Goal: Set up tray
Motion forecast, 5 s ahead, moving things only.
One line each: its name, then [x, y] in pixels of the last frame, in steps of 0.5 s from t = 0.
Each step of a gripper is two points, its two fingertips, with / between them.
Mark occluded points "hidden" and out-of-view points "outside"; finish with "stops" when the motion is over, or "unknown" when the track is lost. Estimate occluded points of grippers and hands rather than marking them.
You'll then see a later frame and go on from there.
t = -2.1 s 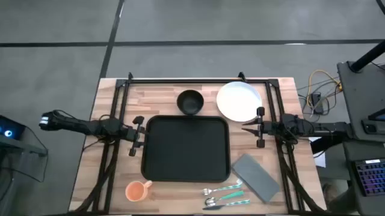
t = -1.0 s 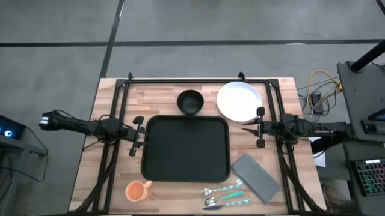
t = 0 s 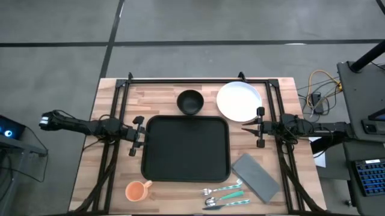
robot's left gripper: [155, 138]/[154, 143] [156, 138]/[154, 143] [156, 138]/[154, 143] [156, 138]/[154, 143] [155, 138]/[154, 143] [156, 138]/[154, 143] [156, 138]/[154, 143] [156, 138]/[154, 143] [155, 138]/[154, 143] [155, 137]/[154, 142] [146, 128]/[145, 133]

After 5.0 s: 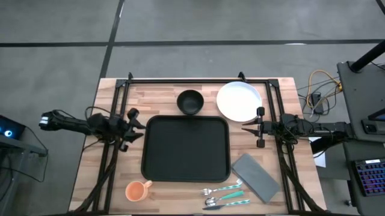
robot's left gripper: [146, 128]/[145, 133] [148, 132]/[146, 137] [159, 149]/[156, 154] [153, 146]/[151, 151] [152, 144]/[151, 149] [134, 146]/[135, 151] [134, 160]/[135, 165] [133, 175]/[134, 180] [136, 178]/[136, 184] stops

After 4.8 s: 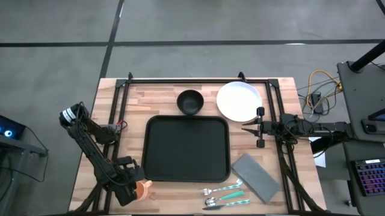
peach mug: [138, 191] [137, 189] [136, 190] [140, 183] [148, 168] [154, 152] [155, 138] [157, 126] [157, 122] stops
robot's left gripper: [135, 179]/[135, 184] [135, 177]/[135, 182] [135, 182]/[135, 182] [135, 178]/[135, 178] [146, 158]/[146, 158] [153, 142]/[153, 142] [153, 130]/[153, 130] [154, 118]/[154, 118] [155, 117]/[155, 117] [154, 116]/[154, 116] [152, 117]/[152, 118]

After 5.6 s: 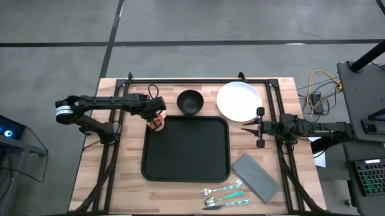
robot's left gripper: [153, 114]/[153, 114] [152, 114]/[152, 115] [152, 114]/[152, 115] [154, 114]/[154, 114] [154, 114]/[155, 114] [153, 113]/[155, 116] [152, 110]/[156, 118] [152, 110]/[157, 118] [156, 106]/[162, 114] [162, 101]/[167, 109] [173, 102]/[175, 112]

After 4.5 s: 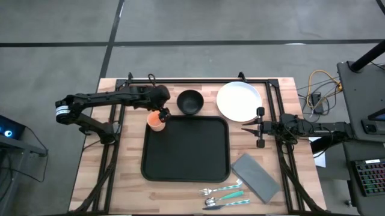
robot's left gripper: [162, 101]/[167, 109] [173, 102]/[175, 112] [182, 102]/[182, 112] [192, 101]/[192, 112] [187, 107]/[186, 118] [171, 114]/[169, 126] [165, 119]/[163, 132] [163, 125]/[161, 137] [153, 124]/[152, 136] stops

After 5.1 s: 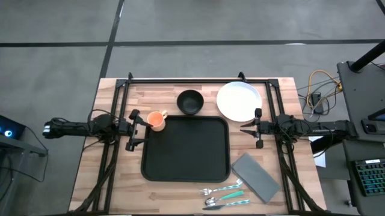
white plate: [239, 101] [239, 101] [239, 101] [239, 101] [239, 101] [239, 101] [239, 101] [239, 101] [239, 101] [239, 99] [238, 94]
robot's right gripper: [240, 130]/[240, 127] [240, 129]/[240, 126] [240, 128]/[240, 126] [243, 120]/[243, 117] [238, 120]/[239, 118] [233, 123]/[234, 119] [233, 122]/[235, 117] [234, 122]/[235, 118] [235, 120]/[235, 119] [234, 117]/[234, 117] [232, 110]/[232, 110]

